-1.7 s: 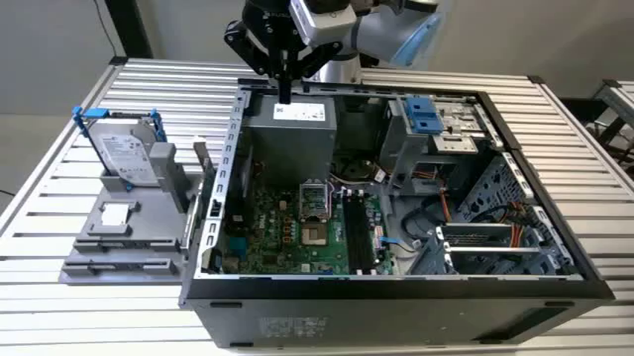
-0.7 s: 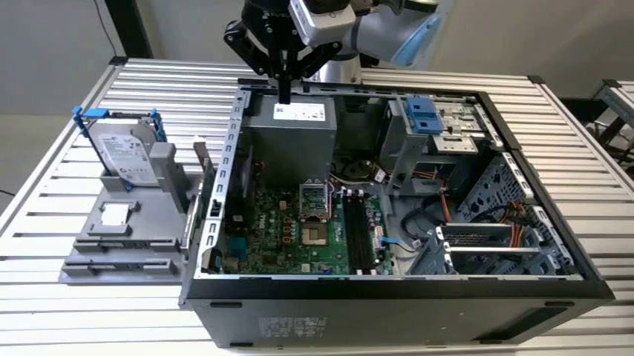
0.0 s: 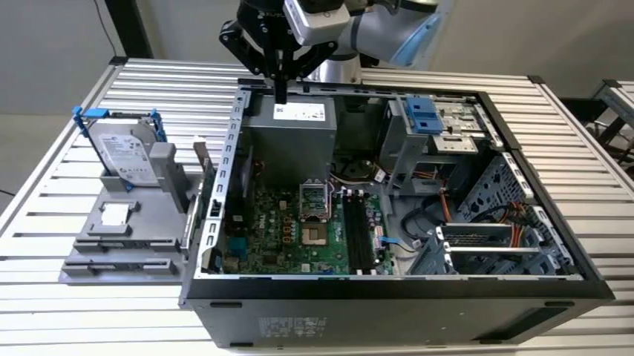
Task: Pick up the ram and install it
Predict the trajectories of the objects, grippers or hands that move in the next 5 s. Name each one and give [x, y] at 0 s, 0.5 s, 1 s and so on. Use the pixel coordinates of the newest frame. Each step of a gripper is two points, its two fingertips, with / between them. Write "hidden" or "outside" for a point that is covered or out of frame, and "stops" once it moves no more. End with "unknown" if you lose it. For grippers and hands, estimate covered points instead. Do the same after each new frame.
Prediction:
gripper: [282, 100]/[282, 100] [278, 100]/[278, 100] [274, 100]/[274, 100] [268, 100]/[268, 100] [263, 98]/[263, 98] [261, 95]/[261, 95] [257, 94]/[257, 94] [254, 94]/[254, 94] [247, 94]/[247, 94] [239, 94]/[239, 94] [230, 93]/[230, 93]

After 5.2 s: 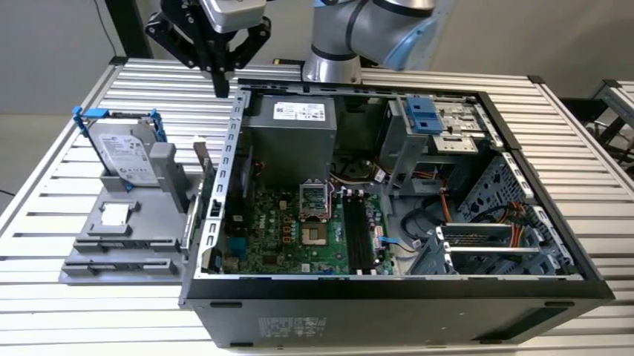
gripper: [226, 93]/[226, 93] [216, 93]/[216, 93] [207, 93]/[207, 93] [199, 92]/[199, 92] [188, 92]/[188, 92] [176, 91]/[176, 91] [163, 91]/[163, 91] [149, 90]/[149, 90] [137, 90]/[137, 90] [127, 90]/[127, 90] [116, 90]/[116, 90]

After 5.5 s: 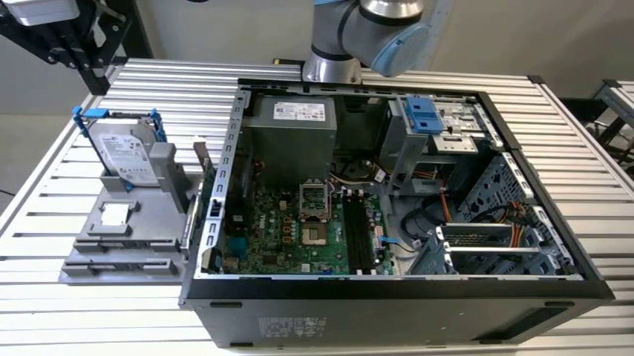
gripper: [104, 89]/[104, 89] [98, 89]/[98, 89] [97, 90]/[97, 90] [95, 94]/[95, 94] [92, 100]/[92, 100] [88, 107]/[88, 107] [84, 114]/[84, 114] [80, 122]/[80, 122] [75, 130]/[75, 130] [69, 140]/[69, 140] [65, 148]/[65, 148]

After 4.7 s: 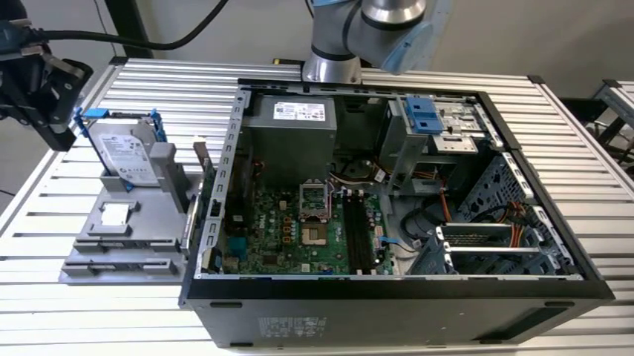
gripper: [68, 143]/[68, 143] [63, 151]/[63, 151] [61, 155]/[61, 155] stops

